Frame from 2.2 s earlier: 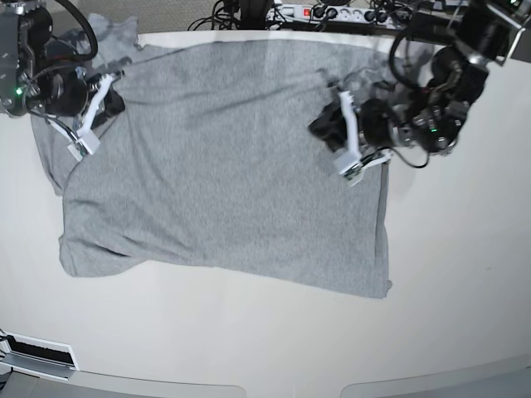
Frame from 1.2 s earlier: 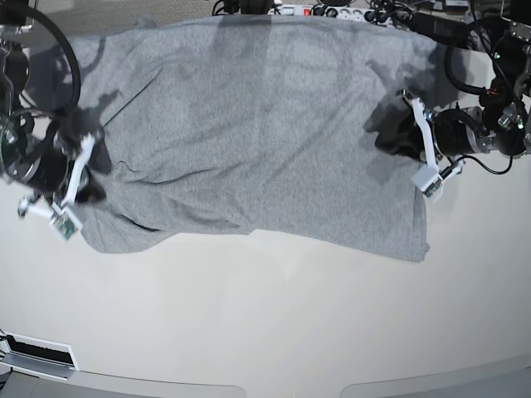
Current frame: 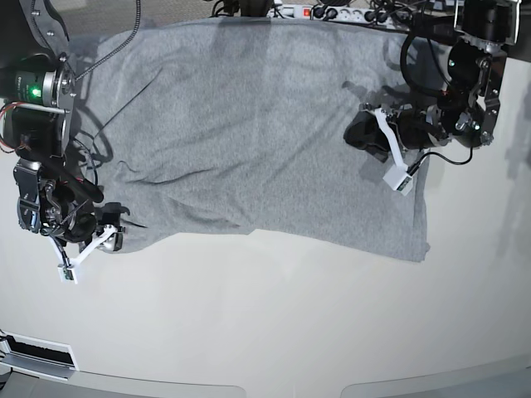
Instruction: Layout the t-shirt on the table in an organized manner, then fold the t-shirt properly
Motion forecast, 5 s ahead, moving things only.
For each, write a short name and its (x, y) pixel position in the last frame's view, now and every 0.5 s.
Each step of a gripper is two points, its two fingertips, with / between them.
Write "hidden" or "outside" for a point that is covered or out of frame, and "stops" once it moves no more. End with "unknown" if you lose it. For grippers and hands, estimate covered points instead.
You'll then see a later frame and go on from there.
grey t-shirt: (241, 131) (236, 131) (233, 130) (235, 126) (236, 125) (235, 126) (232, 130) (230, 134) (231, 134) (228, 145) (229, 146)
robot's left gripper: (359, 139)/(359, 139) (363, 138)/(362, 138) (365, 142)/(365, 142) (365, 142)/(365, 142) (365, 142)/(365, 142) (365, 142)/(365, 141) (365, 142)/(365, 141) (365, 142)/(365, 142) (365, 142)/(365, 142) (369, 144)/(369, 143) (390, 158)/(390, 158)
robot's right gripper: (119, 248)/(92, 245) (99, 296)/(98, 296) (113, 215)/(112, 216) (108, 130)/(84, 151) (133, 206)/(104, 219) (155, 221)/(137, 221) (137, 272)/(136, 272) (122, 292)/(120, 292) (163, 284)/(161, 286) (114, 339)/(111, 340) (123, 325)/(95, 332)

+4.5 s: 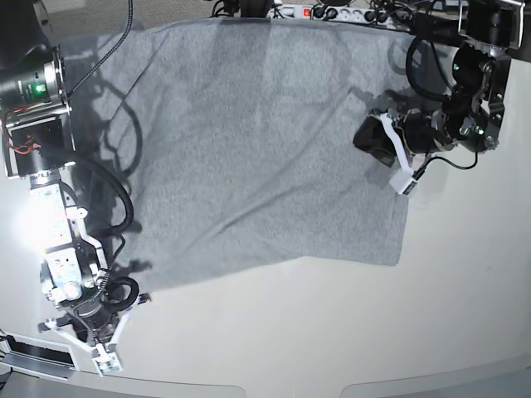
grey t-shirt: (228, 145) (229, 146) (231, 147) (231, 148) (231, 148) (225, 148) (208, 148) (208, 148) (208, 148) (218, 152) (255, 167)
robot's left gripper: (369, 144)/(369, 143) (390, 158)/(390, 158) (393, 158)/(392, 158) (391, 161)/(390, 161) (391, 159)/(390, 159) (391, 159)/(390, 159) (391, 160)/(390, 160) (375, 184)/(375, 184) (321, 138)/(321, 137) (332, 175)/(332, 175) (379, 202)/(378, 202)
robot's right gripper: (114, 339)/(111, 340) (123, 325)/(95, 332) (77, 305)/(52, 306) (83, 222)/(67, 219) (100, 175)/(84, 169) (85, 177)/(83, 176) (31, 171)/(30, 169) (41, 204)/(31, 200) (84, 139)/(83, 139) (89, 150)/(89, 150) (104, 214)/(103, 214)

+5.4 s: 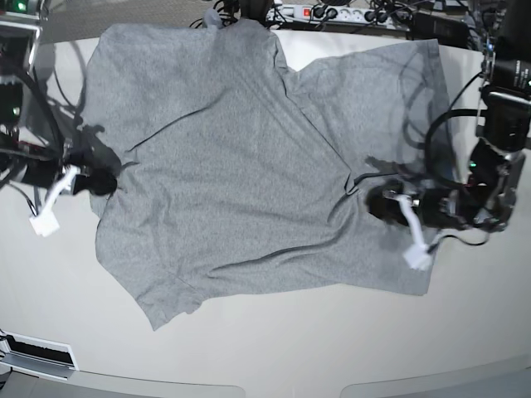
robot's left gripper: (382, 204)/(382, 204) (432, 223)/(432, 223) (451, 151)/(450, 152) (472, 136)/(472, 136) (474, 137)/(474, 138) (472, 137)/(472, 137) (463, 122)/(462, 122) (459, 80)/(452, 87) (445, 69)/(437, 76) (410, 47)/(401, 51) (440, 97)/(440, 97)
robot's right gripper: (115, 188)/(114, 188) (84, 126)/(83, 126) (98, 86)/(85, 81) (96, 61)/(83, 58) (86, 62)/(70, 59) (129, 45)/(116, 43) (140, 34)/(139, 34) (134, 51)/(133, 51) (135, 56)/(134, 57) (135, 57)/(134, 58) (88, 86)/(87, 87)

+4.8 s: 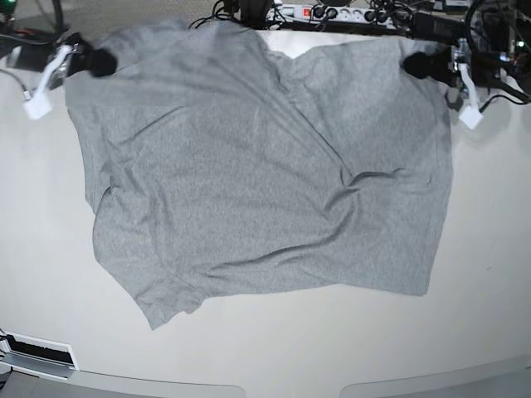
grey t-shirt: (251, 163) (247, 164) (247, 156) (247, 147) (247, 144) (247, 161) (247, 172) (246, 176) stops
robot's left gripper: (412, 57)/(411, 57) (438, 87)/(437, 87) (447, 46)/(446, 45) (461, 22)/(460, 21) (468, 30)/(467, 29) (461, 103)/(460, 102) (442, 123)/(441, 122) (447, 140)/(446, 140) (463, 146)/(444, 134) stops
robot's right gripper: (110, 73)/(109, 74) (89, 76)/(87, 77) (84, 54)/(82, 55) (84, 40)/(82, 41) (88, 28)/(86, 29) (80, 89)/(78, 90) (92, 123)/(90, 124) (88, 139)/(86, 139) (75, 154)/(57, 160) (82, 81)/(67, 83) (114, 59)/(99, 59)

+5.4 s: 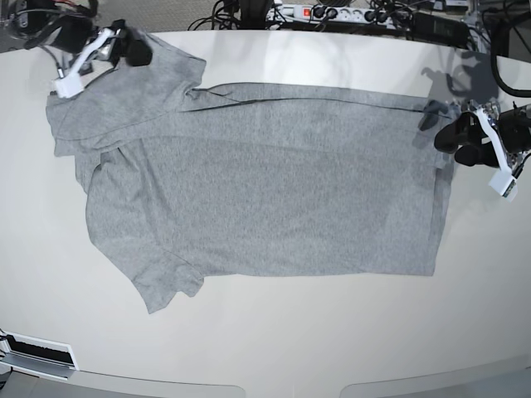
grey t-shirt: (245, 177) (248, 181) (251, 184) stops
robot's left gripper: (463, 149)/(444, 137) (463, 146)/(444, 133) (463, 145)/(444, 133) (463, 142)/(444, 130) (463, 143)/(444, 130) (487, 154)/(467, 143) (499, 150)/(480, 143) (455, 140)/(449, 137) (419, 125)/(419, 125) (398, 127)/(398, 126) (396, 115)/(396, 115)
robot's right gripper: (151, 53)/(136, 55) (151, 98)/(150, 99) (155, 191)/(153, 192) (146, 206)/(144, 206) (133, 206)/(127, 207) (108, 233)/(91, 233) (82, 138)/(68, 139) (59, 134)/(57, 134) (119, 130)/(118, 130) (117, 148)/(116, 149) (128, 134)/(127, 134)

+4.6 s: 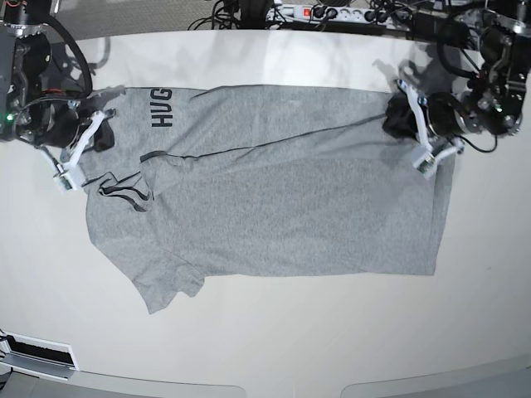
grey t-shirt: (252, 185) (253, 186) (250, 172) (250, 146) (249, 129) (248, 128) (251, 129) (257, 132) stops
robot's left gripper: (396, 122)/(396, 121) (398, 115)/(397, 115) (396, 84)/(396, 84) (400, 48)/(400, 48) (412, 75)/(412, 74) (465, 190)/(464, 190) (456, 212)/(437, 213) (409, 200)/(407, 200) (426, 204)/(424, 204) (422, 205)/(420, 205) (422, 205)/(420, 205)
robot's right gripper: (119, 145)/(118, 145) (124, 133)/(123, 134) (118, 97)/(118, 98) (113, 58)/(113, 59) (95, 81)/(94, 82) (112, 122)/(105, 128) (111, 120)/(104, 126) (113, 149)/(98, 158) (117, 229)/(97, 230) (149, 231)/(133, 227) (157, 223)/(154, 223)

